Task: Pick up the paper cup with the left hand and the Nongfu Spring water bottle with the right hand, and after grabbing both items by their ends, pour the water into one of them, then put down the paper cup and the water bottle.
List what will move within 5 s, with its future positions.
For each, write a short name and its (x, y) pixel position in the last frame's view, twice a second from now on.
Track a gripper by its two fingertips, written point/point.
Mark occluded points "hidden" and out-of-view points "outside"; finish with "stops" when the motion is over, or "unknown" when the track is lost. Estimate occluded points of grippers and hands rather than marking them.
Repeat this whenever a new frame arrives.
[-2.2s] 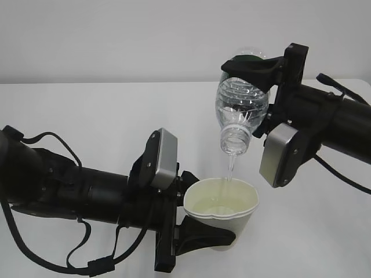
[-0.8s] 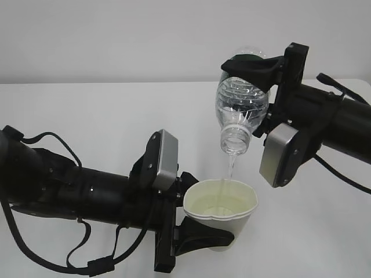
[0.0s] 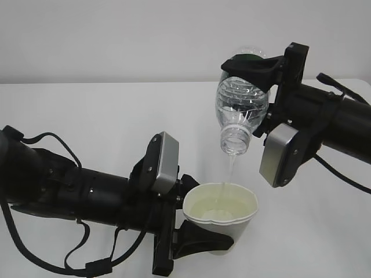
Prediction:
clear water bottle with green label: (243, 96) (243, 96) (243, 96) (243, 96) (243, 96) (243, 95) (243, 93) (245, 89) (248, 84) (252, 78) (261, 73)
robot's right gripper: (223, 95)/(227, 66) (223, 95)/(226, 66) (223, 95)/(226, 66) (223, 95)/(226, 66) (223, 95)/(226, 66) (223, 95)/(227, 65) (221, 96)/(229, 64) (219, 97)/(231, 64) (219, 94)/(234, 62) (220, 90)/(237, 62) (223, 90)/(242, 66)

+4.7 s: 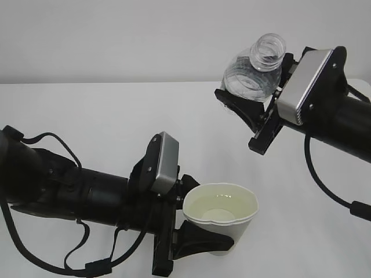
white paper cup: (220, 218) (220, 218) (220, 218) (220, 218) (221, 215) (222, 196) (214, 177) (201, 157) (176, 137) (142, 120) (115, 111)
clear water bottle with green label: (253, 76) (266, 72) (279, 68) (293, 62) (297, 61) (296, 64) (300, 67) (304, 74) (310, 83) (309, 95) (305, 110)
robot's left gripper: (226, 211)/(230, 240) (226, 211)/(230, 240) (226, 211)/(230, 240) (226, 211)/(230, 240) (227, 208)/(231, 237) (229, 192)/(236, 217) (218, 172)/(230, 191) (204, 159)/(218, 173) (177, 138)/(192, 146) (145, 124)/(160, 130) (117, 115)/(132, 118)
robot's right gripper: (220, 91)/(237, 63) (227, 87)/(246, 64) (251, 82)/(274, 66) (268, 77)/(293, 64) (272, 76)/(297, 65) (272, 78)/(297, 67) (272, 79)/(297, 68) (276, 87)/(301, 78) (282, 94)/(307, 87) (285, 105)/(310, 99) (282, 117)/(306, 112)

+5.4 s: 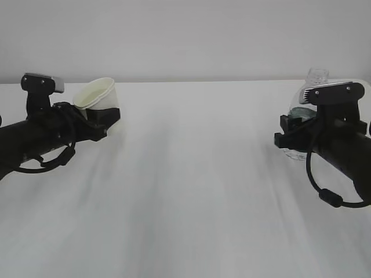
clear water bottle with green label: (305, 116) (305, 121) (305, 121) (305, 120) (304, 121) (303, 122) (301, 127) (305, 129) (309, 135) (309, 139) (309, 139)
robot's left gripper: (102, 110)/(117, 113) (96, 110)/(112, 112) stops
robot's right gripper: (284, 122)/(308, 118) (285, 128)/(309, 124) (286, 127)/(310, 123) (286, 127)/(310, 123) (285, 130)/(309, 126) (284, 128)/(310, 124) (282, 128)/(312, 123) (284, 124)/(315, 119) (296, 138)/(329, 133) (292, 136)/(324, 131) (296, 147)/(329, 143)

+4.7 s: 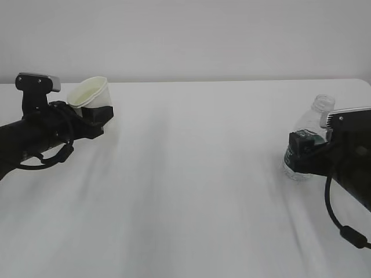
white paper cup: (93, 104) (93, 103) (91, 102) (78, 96) (49, 94) (38, 101) (41, 114) (45, 123) (45, 125) stops
robot's left gripper: (94, 109)/(110, 111) (94, 109)/(110, 111) (94, 108)/(110, 110) (81, 103)/(98, 104) (48, 100)/(66, 99) (33, 106)/(51, 105) (39, 118)/(57, 117) (42, 129)/(59, 129) (40, 124)/(59, 124) (36, 122)/(62, 123) (34, 131)/(60, 131)
robot's right gripper: (293, 140)/(326, 136) (295, 149)/(328, 145) (305, 169)/(339, 165) (308, 179)/(342, 174) stops

